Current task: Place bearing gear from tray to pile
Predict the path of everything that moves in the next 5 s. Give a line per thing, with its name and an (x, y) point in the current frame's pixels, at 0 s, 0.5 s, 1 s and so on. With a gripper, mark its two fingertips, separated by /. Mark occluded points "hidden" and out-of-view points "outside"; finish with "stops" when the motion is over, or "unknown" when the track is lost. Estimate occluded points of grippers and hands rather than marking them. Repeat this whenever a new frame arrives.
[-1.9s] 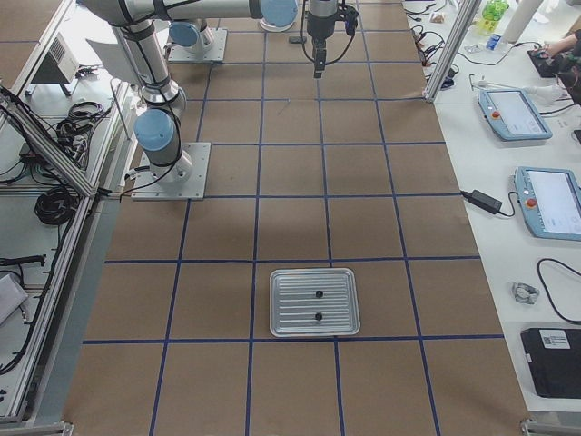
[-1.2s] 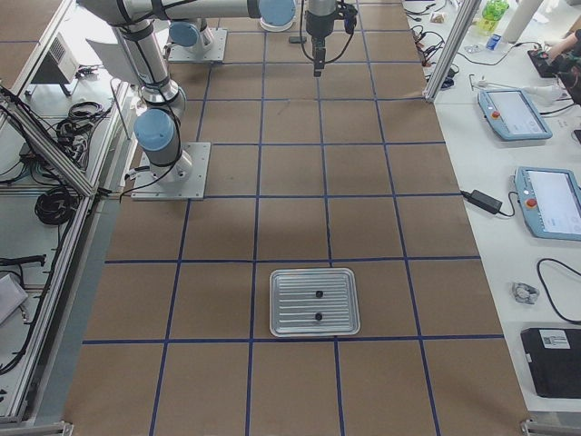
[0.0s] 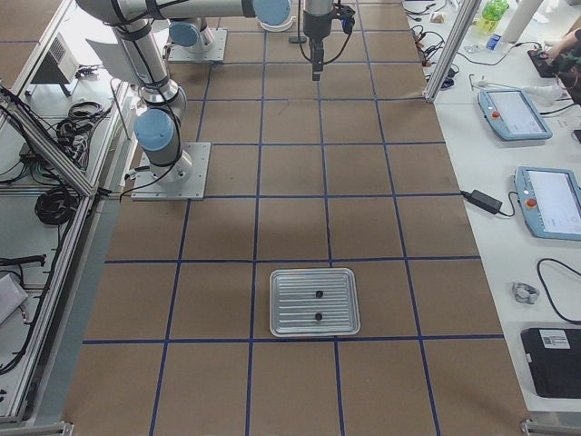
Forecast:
small black bearing gear: (319, 293) (319, 293) (319, 293) (319, 293) (319, 293) (319, 293) (319, 293) (319, 293) (319, 293) (319, 293) (324, 281)
robot's right gripper: (313, 63)/(316, 80) (314, 75)/(318, 92) (311, 133)/(321, 155) (319, 226)/(335, 250) (321, 264)/(340, 286) (317, 276)/(335, 299) (314, 279)/(331, 302) (312, 284)/(326, 303) (313, 286)/(325, 302) (316, 291)/(321, 297) (321, 283)/(325, 289)

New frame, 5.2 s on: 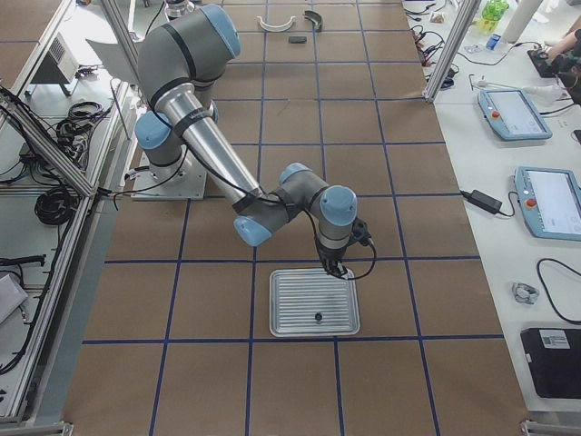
small black bearing gear: (329, 272) (330, 209) (331, 147) (329, 97) (319, 90) (308, 83) (303, 83) (300, 87) (297, 90) stops
robot's left gripper: outside/(307, 3) outside/(307, 3) outside/(307, 3) outside/(307, 3) outside/(307, 3) outside/(307, 3) outside/(307, 3) outside/(306, 5) outside/(305, 7) outside/(307, 10) (307, 23)/(307, 35)
robot's right gripper: (327, 267)/(330, 273) (347, 204)/(350, 209) (344, 141)/(345, 146) (327, 89)/(327, 93) (311, 80)/(311, 83) (307, 80)/(306, 84) (307, 81)/(306, 85) (302, 79)/(301, 83) (301, 80)/(299, 88) (314, 77)/(312, 93) (322, 100)/(324, 117)

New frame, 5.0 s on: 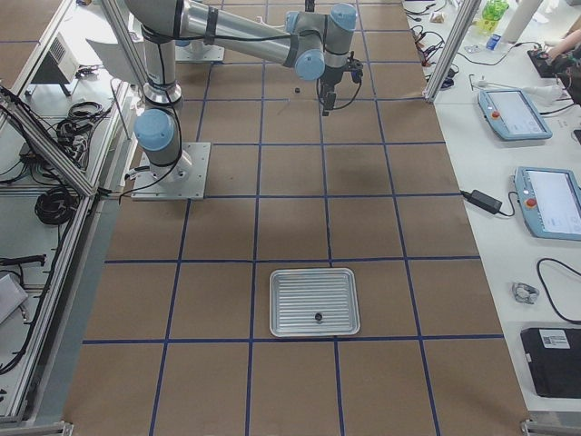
small black bearing gear: (297, 90) hidden hidden hidden (297, 90) (297, 90) (297, 90) (299, 89) (307, 76) (317, 53) (315, 44)
robot's left gripper: (307, 20)/(308, 33) (303, 61)/(305, 75) (299, 79)/(300, 93) (299, 84)/(300, 98) (300, 86)/(301, 98) (300, 91)/(301, 96) (300, 92)/(301, 96) (301, 91)/(302, 94) (309, 84)/(309, 86) (320, 55)/(320, 58) (323, 32)/(322, 34)
robot's right gripper: (322, 98)/(324, 114) (324, 143)/(330, 162) (314, 215)/(325, 240) (300, 261)/(316, 285) (294, 281)/(316, 302) (291, 296)/(316, 314) (289, 301)/(314, 318) (292, 302)/(318, 319) (292, 303)/(318, 319) (292, 304)/(317, 320) (302, 308)/(326, 324)

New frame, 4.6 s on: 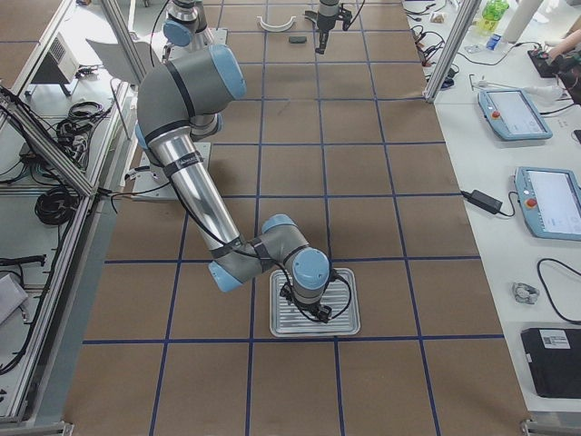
small black bearing gear: (319, 51) (315, 43) (311, 35) (308, 27) hidden hidden hidden hidden hidden hidden hidden
small black bearing gear: (319, 316) hidden hidden hidden hidden hidden (355, 200) (338, 146) (325, 127) (313, 108) (303, 99)
robot's left gripper: (321, 52)/(320, 54) (322, 30)/(322, 32) (313, 24)/(311, 25) (309, 30)/(308, 31) (309, 31)/(308, 33) (314, 24)/(307, 32) (323, 8)/(318, 18) outside/(320, 0) outside outside/(301, 4) outside/(306, 0)
robot's right gripper: (292, 304)/(317, 320) (304, 309)/(327, 324) (308, 310)/(329, 325) (313, 317)/(320, 322) (314, 314)/(320, 319) (341, 270)/(346, 275) (353, 193)/(357, 198) (335, 143)/(337, 147) (319, 112)/(320, 116) (310, 101)/(310, 105) (302, 101)/(301, 105)

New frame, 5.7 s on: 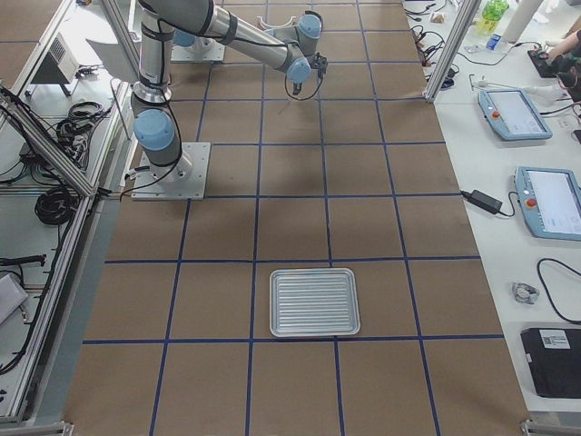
small black bearing gear: (294, 94) (294, 94) (294, 94) (294, 94) (294, 94) (294, 94) (294, 94) (296, 89) (297, 84) (299, 80) hidden
robot's left gripper: outside/(308, 2) outside/(308, 3) outside/(308, 7) (299, 26)/(299, 38) (294, 58)/(296, 71) (293, 74)/(293, 88) (294, 83)/(294, 96) (296, 88)/(295, 99) (296, 93)/(296, 96) (299, 81)/(299, 84) (300, 55)/(299, 58)
robot's right gripper: (294, 91)/(294, 95) (303, 89)/(305, 101) (314, 98)/(319, 114) (299, 72)/(305, 89) (299, 60)/(300, 78) (301, 61)/(303, 78) (307, 59)/(308, 77) (311, 61)/(311, 79) stops

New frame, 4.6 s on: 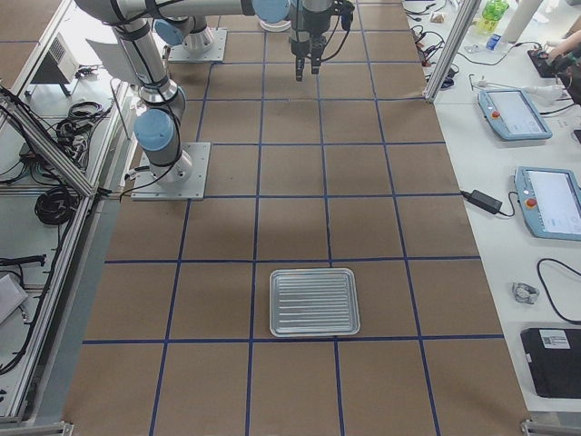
robot's left gripper: (300, 78)/(299, 82) (300, 52)/(299, 56) (297, 35)/(295, 38) (300, 26)/(298, 28) (300, 29)/(298, 31) (297, 33)/(295, 35) (296, 33)/(294, 35) (301, 23)/(295, 31) outside/(309, 5) outside outside

